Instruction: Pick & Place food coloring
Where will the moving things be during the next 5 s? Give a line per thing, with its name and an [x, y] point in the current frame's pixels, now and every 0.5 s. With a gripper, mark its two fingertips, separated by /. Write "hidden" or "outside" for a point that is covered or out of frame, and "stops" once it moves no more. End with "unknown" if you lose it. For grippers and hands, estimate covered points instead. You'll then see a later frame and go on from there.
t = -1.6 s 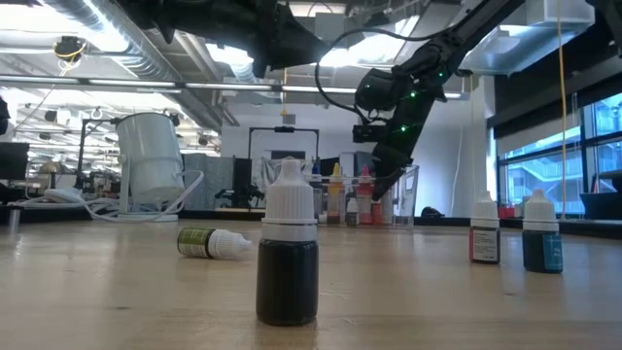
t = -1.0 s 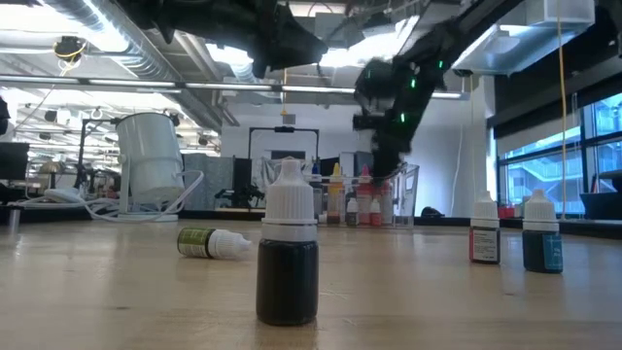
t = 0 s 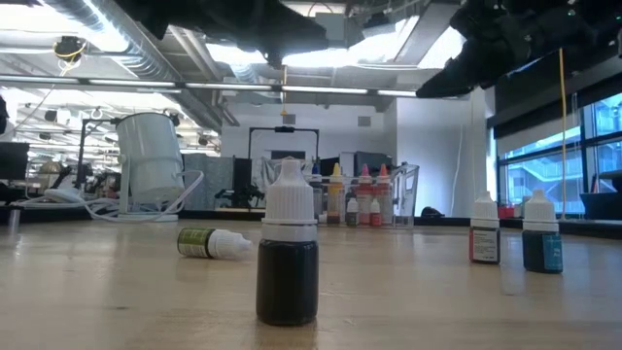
green-label dropper bottle: [213, 243] [213, 243] [213, 243] [214, 243] [214, 244] [215, 244] hidden hidden [308, 176] [312, 182] [318, 189]
robot's left gripper: [327, 44]/[324, 37] [316, 41]/[307, 22] [287, 143]/[271, 135] [227, 232]/[202, 235] [223, 234]/[198, 237] [211, 266]/[186, 274] [244, 233]/[239, 235] [350, 123]/[352, 125] [332, 167]/[335, 166] [328, 188]/[332, 188] [331, 185]/[336, 185]
robot's right gripper: [423, 89]/[417, 95] [424, 89]/[417, 95] [423, 90]/[416, 95] [421, 98]/[415, 102] [417, 110]/[412, 112] [417, 110]/[412, 112] [417, 110]/[412, 112] [417, 110]/[412, 112] [419, 112]/[413, 113] [418, 112]/[413, 113] [433, 79]/[416, 93]

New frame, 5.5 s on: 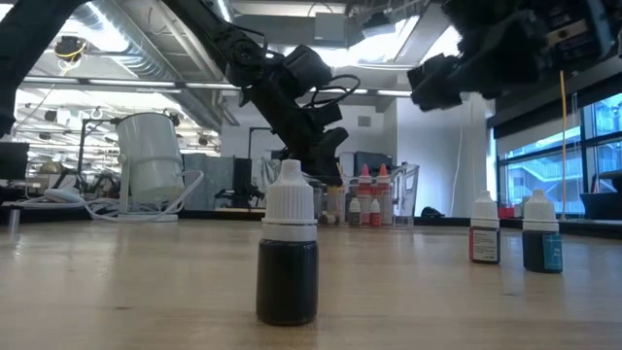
pink-label dropper bottle: [484, 228] [484, 228] [484, 228] [484, 228] [480, 225] [475, 222] [393, 116] [363, 132] [365, 161] [366, 191] [366, 209]
robot's left gripper: [334, 184]/[339, 184] [358, 130]/[364, 128] [340, 30]/[343, 24] [328, 13]/[330, 5] [329, 12]/[330, 4] [328, 13]/[330, 6] [328, 14]/[330, 7] [327, 19]/[330, 13] stops
robot's right gripper: [447, 90]/[415, 102] [475, 126]/[438, 130] [487, 156]/[441, 160] [495, 211]/[448, 211] [497, 223]/[468, 223] [484, 214]/[469, 214] [402, 111]/[398, 112] [363, 123]/[364, 123] [363, 179]/[364, 179] [365, 196]/[366, 195] [365, 196]/[367, 195]

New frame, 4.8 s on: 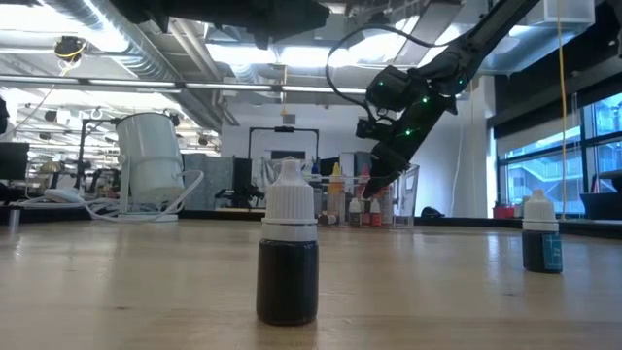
teal-label dropper bottle: [541, 233] [541, 233] [541, 233] [541, 233] [541, 233] [541, 233] [541, 233] [546, 226] [447, 149] [363, 118] [345, 169]
robot's right gripper: [365, 196]/[366, 195] [365, 196]/[367, 195] [361, 125]/[360, 126] [439, 98]/[422, 105] [534, 79]/[474, 107] [563, 160]/[485, 173] [574, 227]/[505, 226] [552, 229]/[520, 230] [401, 115]/[396, 117] [356, 105]/[356, 107] [340, 163]/[341, 163]

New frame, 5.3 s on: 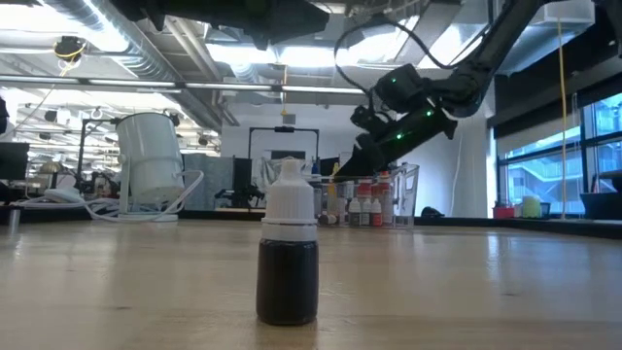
teal-label dropper bottle: [340, 187] [342, 194] [343, 194] [345, 193] [347, 191] [346, 195] [346, 198] [346, 200] [345, 204] stops
robot's right gripper: [334, 179]/[335, 179] [339, 186]/[341, 186] [338, 186]/[341, 186] [337, 181]/[341, 182] [339, 179]/[343, 179] [341, 187]/[346, 187] [337, 182]/[343, 182] [339, 188]/[344, 188] [332, 178]/[338, 179] [332, 177]/[338, 178] [330, 187]/[337, 188]

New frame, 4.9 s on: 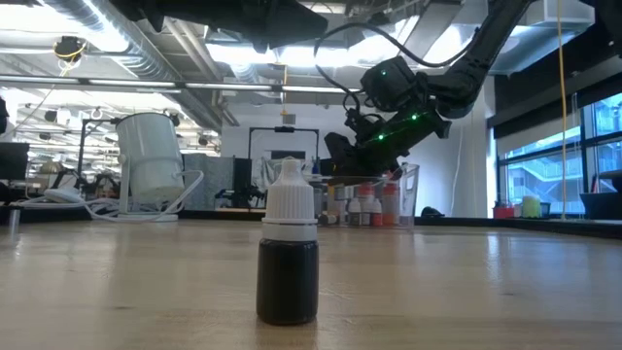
robot's left gripper: [325, 33]/[327, 28] [325, 34]/[327, 29] [324, 36]/[326, 31] [324, 36]/[326, 31] [324, 36]/[326, 31] [324, 36]/[326, 31] [324, 38]/[326, 32] [328, 22]/[328, 15] [349, 17]/[339, 1] [354, 60]/[301, 7] [321, 136]/[226, 96]
robot's right gripper: [330, 187]/[336, 188] [330, 189]/[336, 190] [334, 187]/[340, 188] [335, 188]/[341, 189] [334, 188]/[341, 189] [332, 187]/[342, 189] [330, 96]/[332, 100] [400, 102]/[376, 106] [417, 128]/[393, 132] [419, 133]/[396, 138] [403, 143]/[386, 145]

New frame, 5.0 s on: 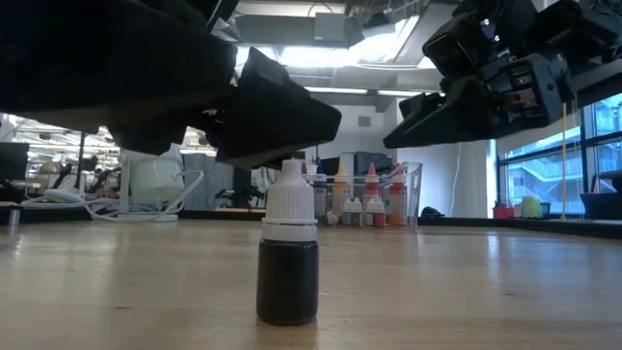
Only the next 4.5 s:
robot's left gripper: [321, 136]/[226, 96] [343, 152]/[290, 122] [349, 146]/[312, 121] [329, 143]/[277, 116] [330, 160]/[287, 141] [309, 214]/[266, 211] [313, 243]/[271, 249] [350, 257]/[308, 267] [359, 238]/[321, 241] [348, 247]/[328, 248]
robot's right gripper: [403, 143]/[386, 145] [403, 144]/[386, 146] [408, 152]/[391, 154] [408, 153]/[390, 153] [408, 153]/[390, 152] [408, 153]/[389, 151] [408, 154]/[389, 151] [406, 153]/[387, 147] [395, 154]/[379, 149] [395, 154]/[379, 149]

